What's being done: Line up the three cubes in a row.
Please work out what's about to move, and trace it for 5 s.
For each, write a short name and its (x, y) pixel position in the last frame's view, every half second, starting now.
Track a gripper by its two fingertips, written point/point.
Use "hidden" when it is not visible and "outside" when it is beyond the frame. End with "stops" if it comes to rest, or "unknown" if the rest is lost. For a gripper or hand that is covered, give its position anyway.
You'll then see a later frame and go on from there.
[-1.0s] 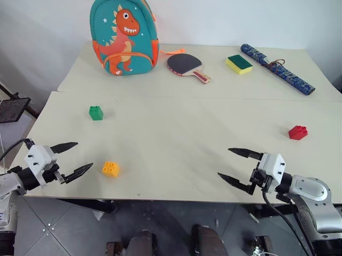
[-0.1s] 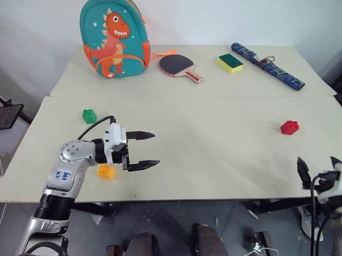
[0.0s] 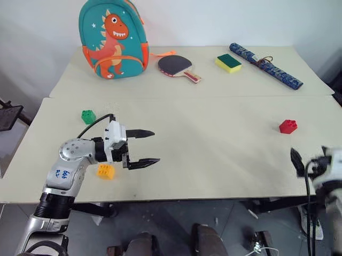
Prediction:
red toy cube: (288, 126) (298, 131) (299, 129) (234, 143) (207, 151) (208, 152) (210, 152) (209, 152) (209, 152) (214, 153) (211, 152)
green toy cube: (89, 117) (95, 115) (91, 116) (92, 115) (91, 115) (92, 115) (95, 114) (92, 114) (96, 113) (130, 121) (177, 147)
yellow toy cube: (106, 171) (111, 170) (108, 171) (108, 171) (108, 171) (108, 170) (110, 169) (109, 170) (109, 170) (114, 166) (111, 169)
left gripper: (155, 133)/(160, 159) (157, 137)/(161, 163) (156, 136)/(161, 162) (147, 136)/(154, 161) (121, 133)/(134, 153) (73, 140)/(95, 149) (51, 149)/(74, 148) (77, 119)/(95, 114) (90, 107)/(101, 105) (135, 110)/(138, 119) (185, 140)/(185, 150)
right gripper: (292, 148)/(322, 146) (283, 126)/(311, 125) (290, 129)/(306, 127) (228, 148)/(234, 137) (203, 157)/(204, 139) (209, 158)/(211, 133) (217, 159)/(222, 133) (211, 160)/(216, 131) (210, 160)/(216, 133) (226, 159)/(235, 132) (234, 168)/(243, 141)

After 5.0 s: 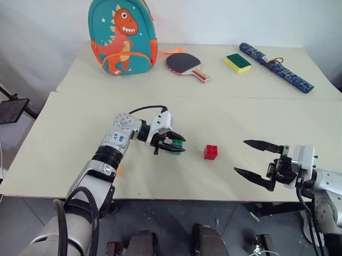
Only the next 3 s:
yellow toy cube: (111, 169) hidden (108, 170) (111, 169) (111, 169) (125, 158) (138, 147)
left gripper: (185, 140)/(185, 150) (192, 137)/(191, 156) (120, 120)/(128, 139) (57, 166)/(76, 177) (101, 163)/(118, 178) (120, 152)/(131, 166) (138, 142)/(145, 155)
right gripper: (234, 168)/(243, 141) (233, 173)/(243, 147) (218, 167)/(226, 138) (195, 177)/(194, 142) (207, 177)/(206, 144) (213, 175)/(215, 144) (220, 173)/(224, 144)

